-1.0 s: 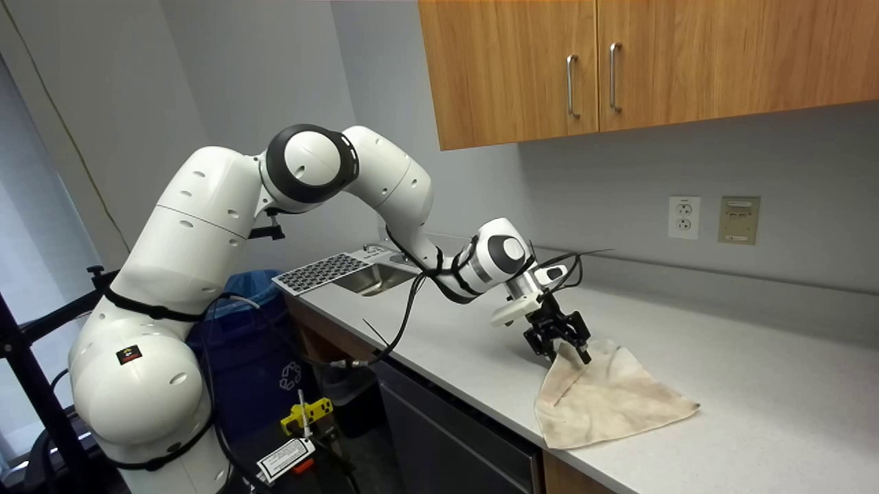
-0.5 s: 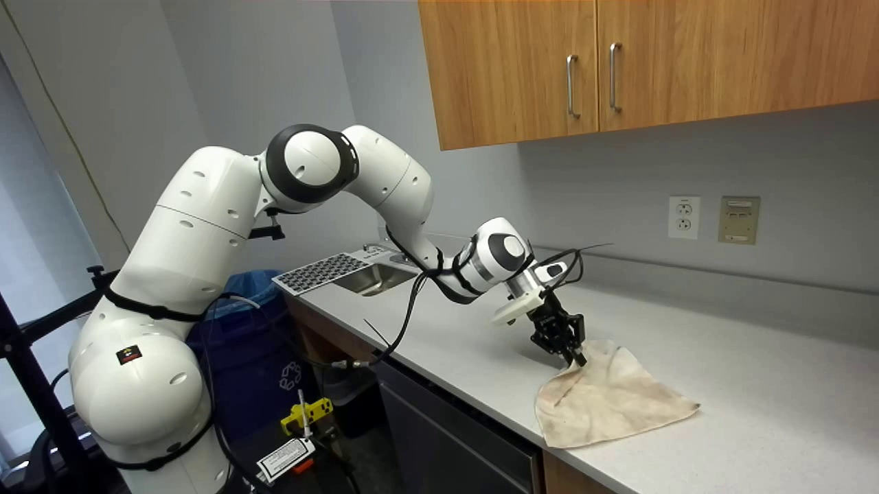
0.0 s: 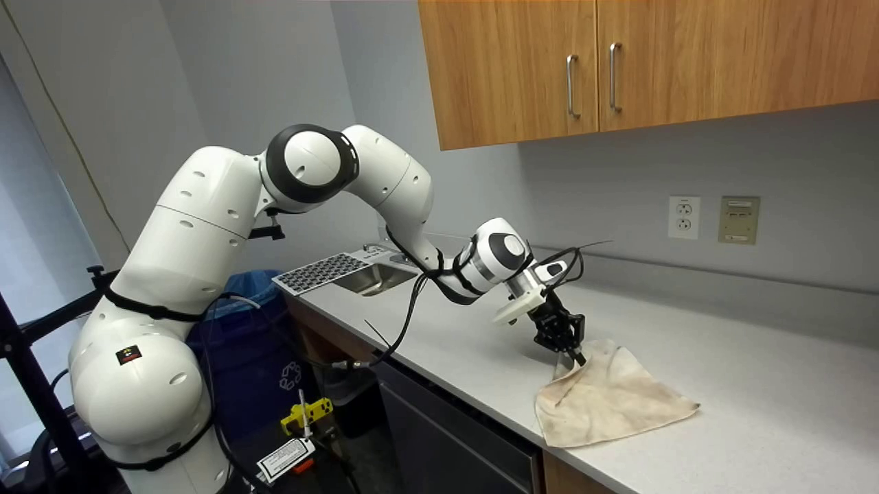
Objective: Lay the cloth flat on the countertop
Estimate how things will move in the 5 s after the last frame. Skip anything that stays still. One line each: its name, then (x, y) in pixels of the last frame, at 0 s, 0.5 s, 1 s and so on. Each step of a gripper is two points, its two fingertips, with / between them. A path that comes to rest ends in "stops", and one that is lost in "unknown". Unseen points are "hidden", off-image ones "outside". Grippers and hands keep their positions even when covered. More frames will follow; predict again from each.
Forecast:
stained beige cloth: (606, 397) (604, 395) (573, 366) (562, 369) stops
gripper: (583, 363)/(582, 363) (575, 363)/(574, 363) (517, 313)/(517, 313) (495, 332)/(494, 332) (491, 355)/(484, 354) (499, 348)/(473, 344) (505, 338)/(479, 334) (521, 357)/(513, 355) (510, 376)/(510, 376) (518, 388)/(517, 388) (520, 395)/(520, 394)

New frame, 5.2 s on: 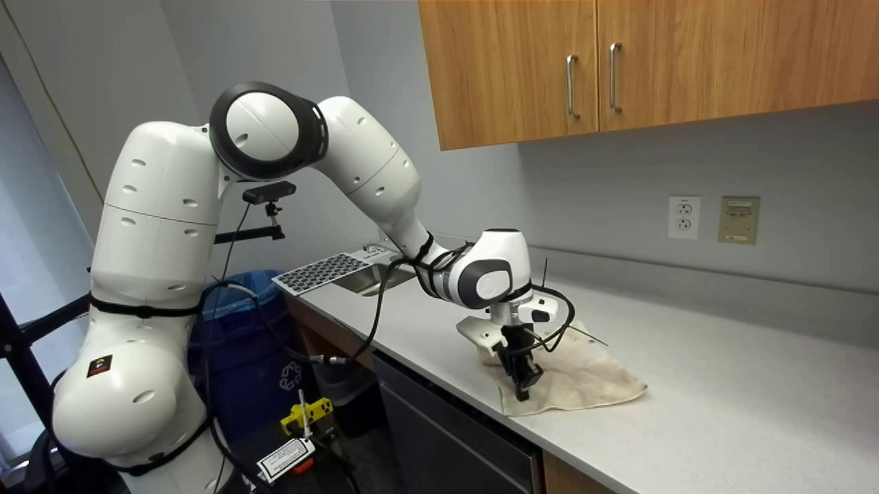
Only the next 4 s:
gripper: (524, 399)/(523, 398) (542, 421)/(541, 421) (544, 421)/(543, 421) (548, 388)/(547, 388) (546, 316)/(546, 316) (547, 287)/(535, 286) (557, 278)/(529, 276) stops

